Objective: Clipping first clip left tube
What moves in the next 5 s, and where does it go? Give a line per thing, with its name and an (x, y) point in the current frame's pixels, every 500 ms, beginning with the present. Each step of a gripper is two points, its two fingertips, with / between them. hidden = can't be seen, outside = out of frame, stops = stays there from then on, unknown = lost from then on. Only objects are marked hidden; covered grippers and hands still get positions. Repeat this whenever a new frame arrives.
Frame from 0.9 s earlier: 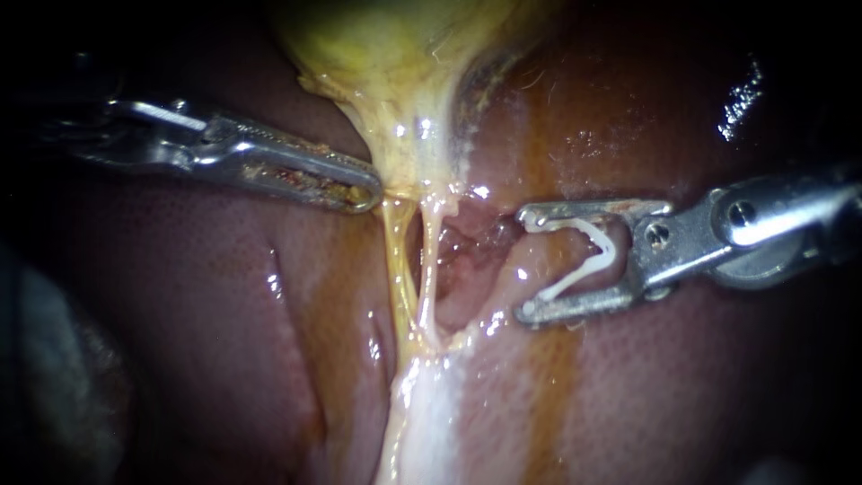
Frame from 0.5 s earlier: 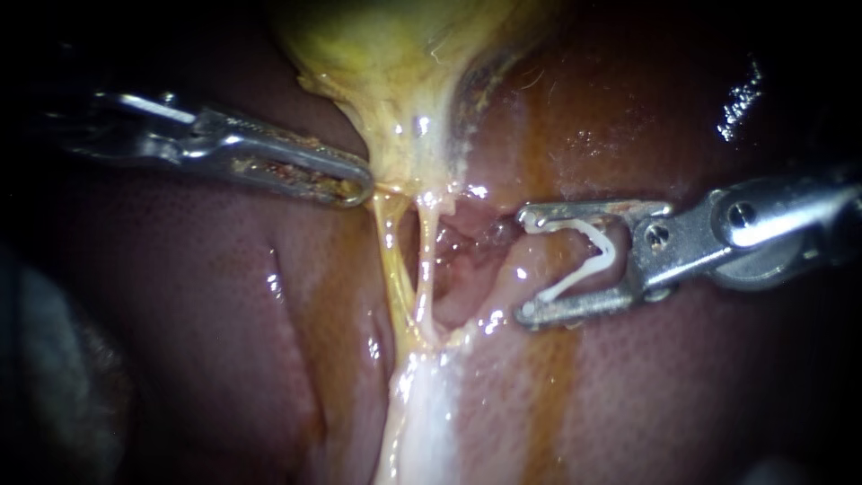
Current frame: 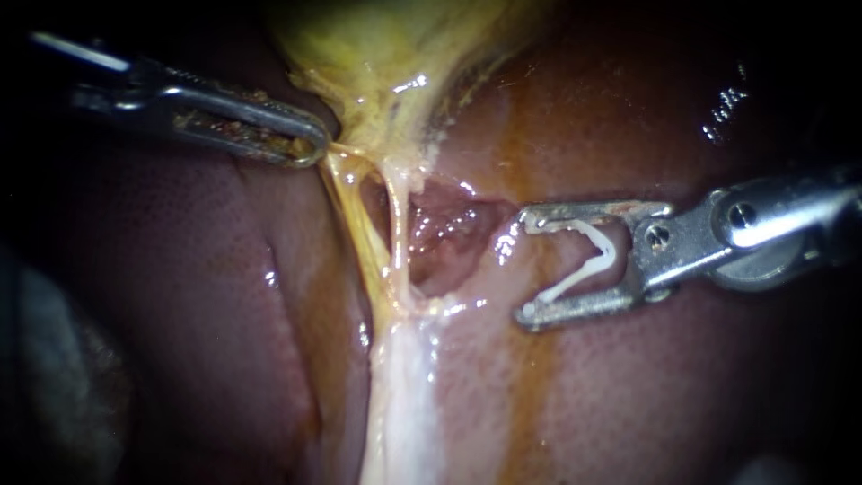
white surgical clip: (579, 257) (568, 260) (485, 256) (423, 264) (421, 269) (418, 273) (403, 279) (378, 287) (352, 295) (340, 313) (332, 328)
yellow tube: (358, 240) (354, 238) (358, 240) (360, 240) (361, 240) (363, 240) (360, 242) (354, 247) (347, 251) (338, 260) (332, 266)
right gripper: (520, 217)/(517, 318) (509, 218)/(505, 321) (434, 216)/(419, 313) (374, 228)/(356, 318) (374, 234)/(356, 320) (374, 241)/(356, 322) (358, 250)/(341, 329) (331, 259)/(316, 338) (303, 269)/(291, 347) (289, 287)/(275, 369) (281, 304)/(267, 381)

